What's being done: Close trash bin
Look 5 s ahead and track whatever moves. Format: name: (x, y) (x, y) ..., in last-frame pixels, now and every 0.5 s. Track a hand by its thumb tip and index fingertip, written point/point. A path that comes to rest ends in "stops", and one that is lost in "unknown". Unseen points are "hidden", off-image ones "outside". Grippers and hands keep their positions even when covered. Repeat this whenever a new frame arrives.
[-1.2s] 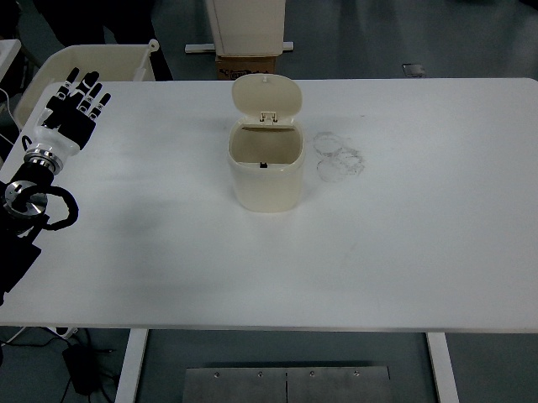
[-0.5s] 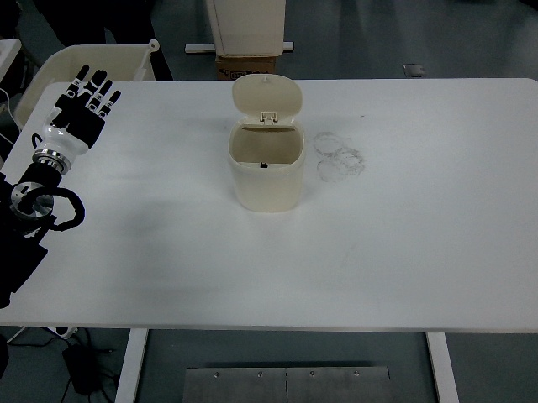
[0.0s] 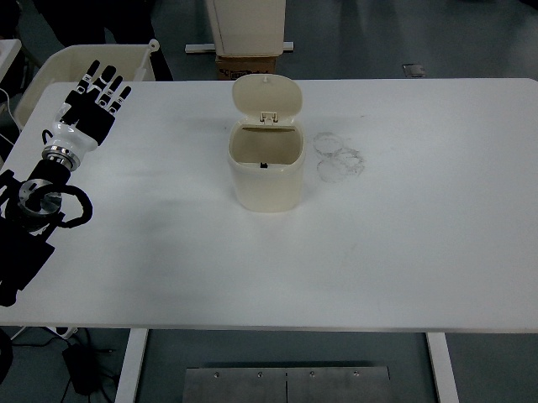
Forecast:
cream trash bin lid: (267, 96) (267, 96) (267, 96) (267, 96) (267, 96) (267, 96) (267, 96) (267, 96) (266, 102) (266, 116) (266, 135)
black and white robot hand: (113, 68)/(97, 61) (106, 40)/(90, 30) (94, 22)/(87, 5) (136, 44)/(132, 7) (188, 74)/(187, 15) (203, 97)/(219, 24) (225, 118)/(255, 48) (230, 126)/(265, 58) (236, 139)/(275, 73) (247, 158)/(289, 95) (243, 186)/(291, 128)

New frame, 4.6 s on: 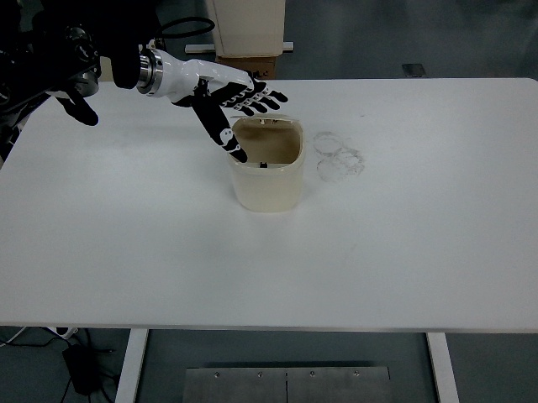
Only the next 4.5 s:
cream trash bin lid: (266, 119) (266, 137) stops
black and white robot hand: (245, 161)/(288, 100) (243, 190)/(292, 133) (238, 199)/(288, 144) (234, 207)/(284, 153) (229, 196)/(279, 140) (226, 175)/(275, 116) (223, 39)/(219, 23) (151, 7)/(132, 0) (67, 13)/(49, 3) (38, 34)/(20, 36)

